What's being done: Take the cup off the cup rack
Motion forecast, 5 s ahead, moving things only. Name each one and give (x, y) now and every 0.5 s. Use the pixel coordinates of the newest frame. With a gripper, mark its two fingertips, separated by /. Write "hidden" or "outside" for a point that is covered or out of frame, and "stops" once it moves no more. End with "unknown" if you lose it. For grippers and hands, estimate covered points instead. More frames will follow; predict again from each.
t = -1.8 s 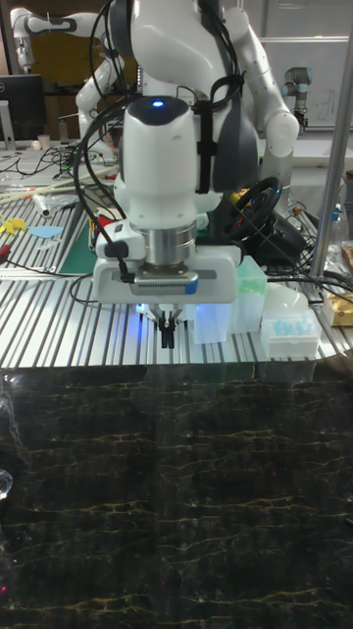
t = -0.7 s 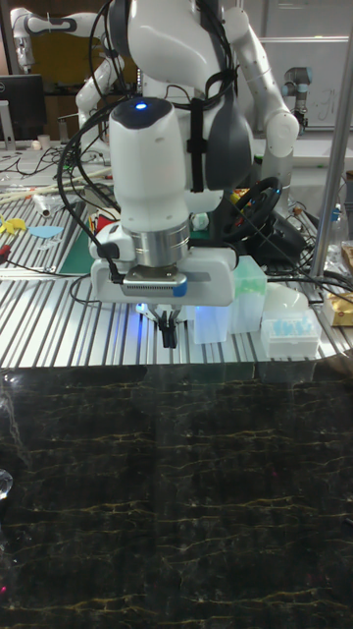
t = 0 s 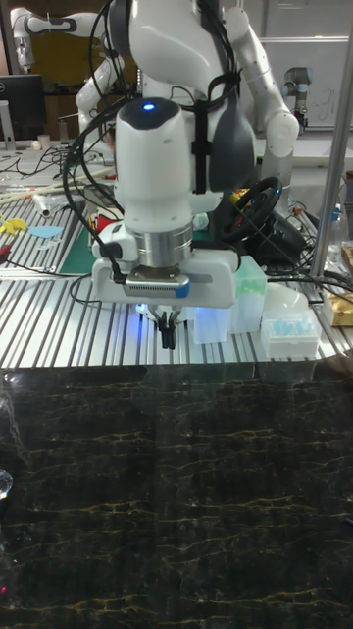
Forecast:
robot gripper with black fingers: (165, 347)/(172, 348) (148, 356)/(155, 357) (131, 364)/(138, 366) (117, 372)/(124, 373) (114, 373)/(121, 374) (111, 374)/(118, 376) (111, 375)/(118, 377) (111, 376)/(118, 377) (110, 377)/(116, 379) (96, 389)/(103, 390) (74, 407)/(81, 409)

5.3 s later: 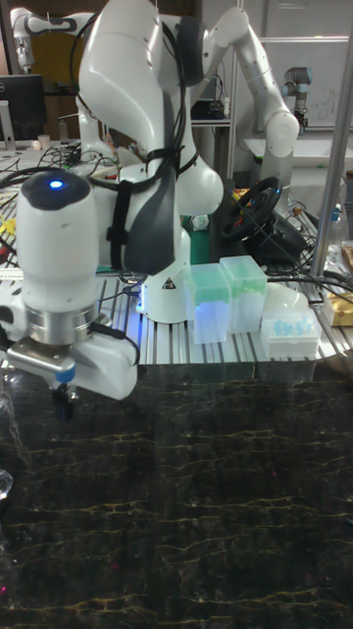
robot gripper with black fingers: (61, 418)/(67, 421) (43, 427)/(50, 430) (41, 430)/(48, 433) (36, 433)/(43, 436) (29, 437)/(35, 440) outside outside outside outside outside outside

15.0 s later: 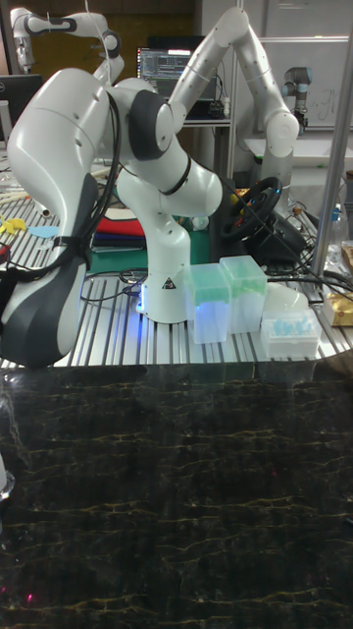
clear plastic cup with handle: (4, 488) (4, 488) (4, 488) (3, 485) (2, 473) (2, 459) (1, 448) (2, 440) (2, 435) (3, 438) (3, 441)

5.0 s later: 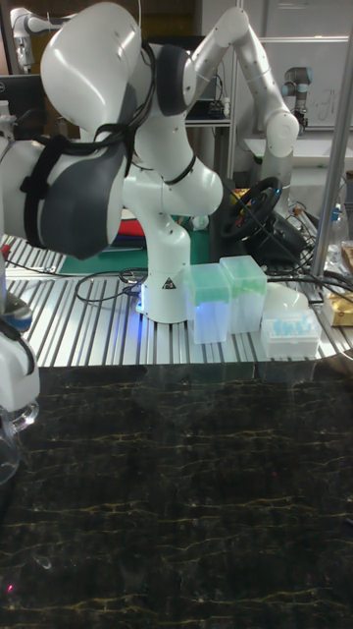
clear plastic cup with handle: (3, 441) (13, 454) (30, 463) (51, 470) (78, 479) (81, 480) (86, 481) (89, 482) (89, 485) (88, 489) (88, 493)
robot gripper with black fingers: outside (0, 423)/(18, 444) (3, 434)/(36, 455) (27, 443)/(59, 463) (57, 455)/(88, 474) (61, 457)/(92, 474) (66, 458)/(98, 475) (68, 460)/(101, 476) (69, 462)/(102, 479) (69, 466)/(102, 482) (70, 470)/(103, 486)

